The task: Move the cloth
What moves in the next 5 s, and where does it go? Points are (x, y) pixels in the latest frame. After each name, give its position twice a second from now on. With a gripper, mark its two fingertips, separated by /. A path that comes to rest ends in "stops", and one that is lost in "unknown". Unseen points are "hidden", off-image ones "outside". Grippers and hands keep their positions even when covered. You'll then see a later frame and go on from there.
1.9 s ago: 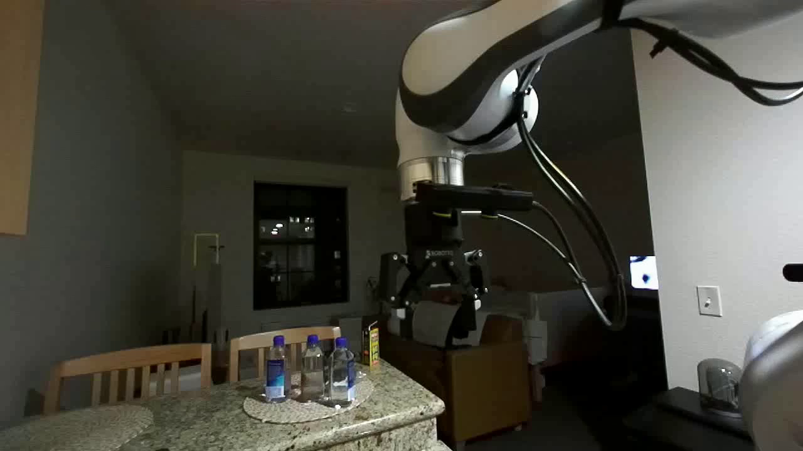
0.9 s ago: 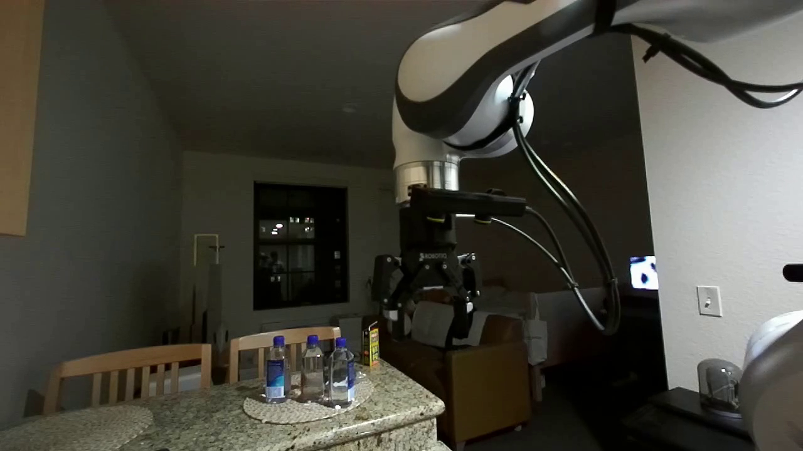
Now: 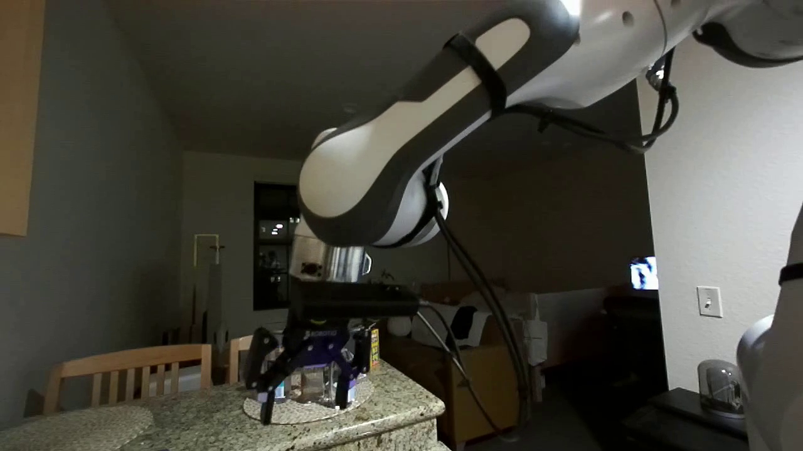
gripper: (338, 405)/(270, 418) (324, 441)/outside (325, 439)/outside (310, 432)/outside outside outside outside outside outside outside outside

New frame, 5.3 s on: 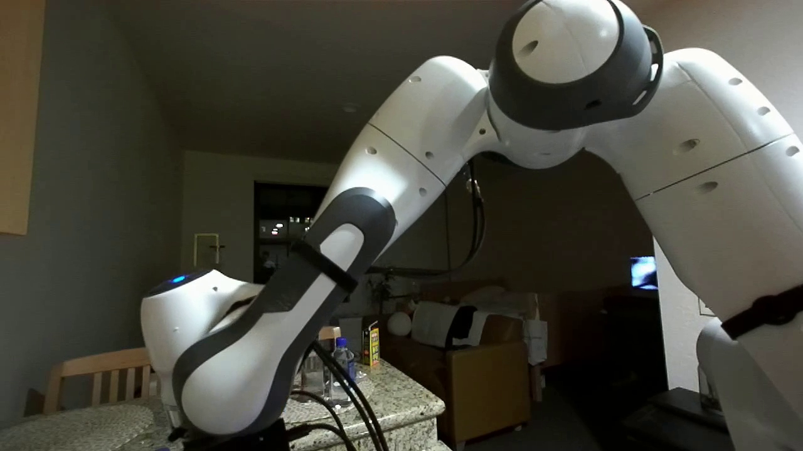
gray cloth: hidden (267, 445) (261, 438) (256, 428) (260, 416) (278, 403) (301, 395) (325, 390) (346, 386) (346, 387) (357, 382)
gripper: outside outside (237, 447)/outside (242, 418)/(235, 421) (257, 391)/(250, 394) (283, 362)/(277, 363) (305, 345)/(300, 346) (334, 334)/(329, 335) (345, 329)/(341, 331) (343, 334)/(339, 335) (355, 329)/(351, 330)

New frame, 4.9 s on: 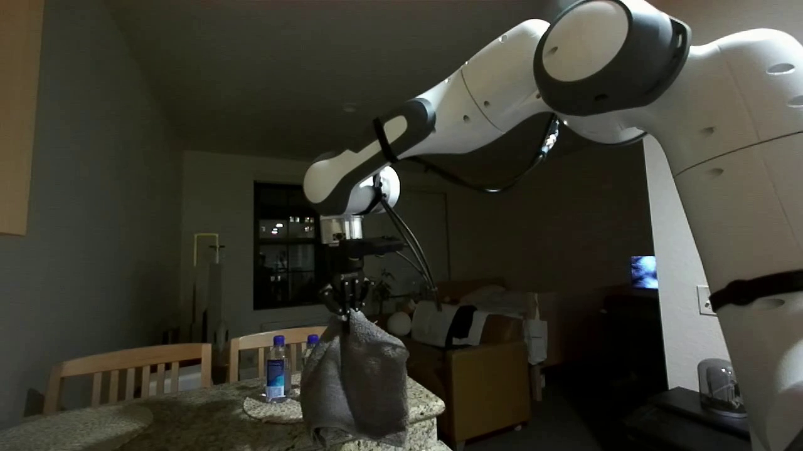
gray cloth: (355, 382) (369, 381) (384, 397) (390, 409) (384, 418) (387, 426) (393, 431) (402, 433) (406, 436) stops
gripper: (353, 330)/(349, 331) (365, 330)/(362, 331) (377, 348)/(374, 350) (383, 371)/(380, 373) (375, 386)/(372, 388) (376, 403)/(373, 405) (387, 411)/(384, 413) (397, 415)/(395, 417) (407, 418)/(399, 424) (411, 409)/(392, 425) (411, 392)/(387, 411)

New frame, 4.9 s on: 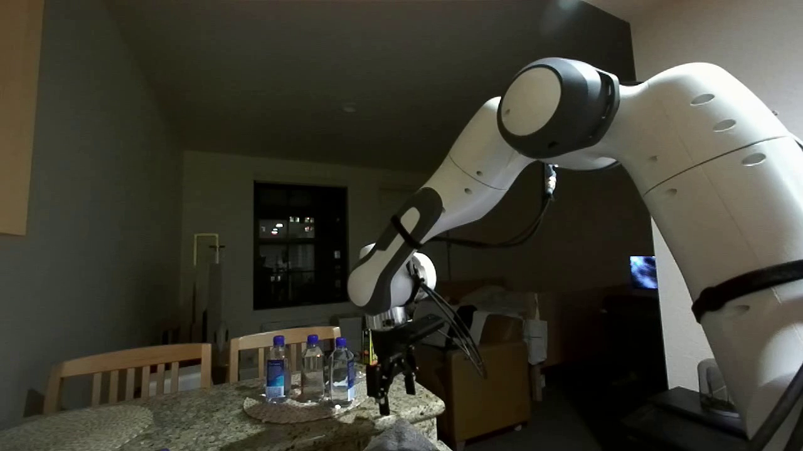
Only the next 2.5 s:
gripper: (411, 395)/(387, 414) (416, 372)/(393, 389) (425, 366)/(398, 379) (420, 374)/(382, 387) (422, 371)/(381, 384) (447, 363)/(407, 378)

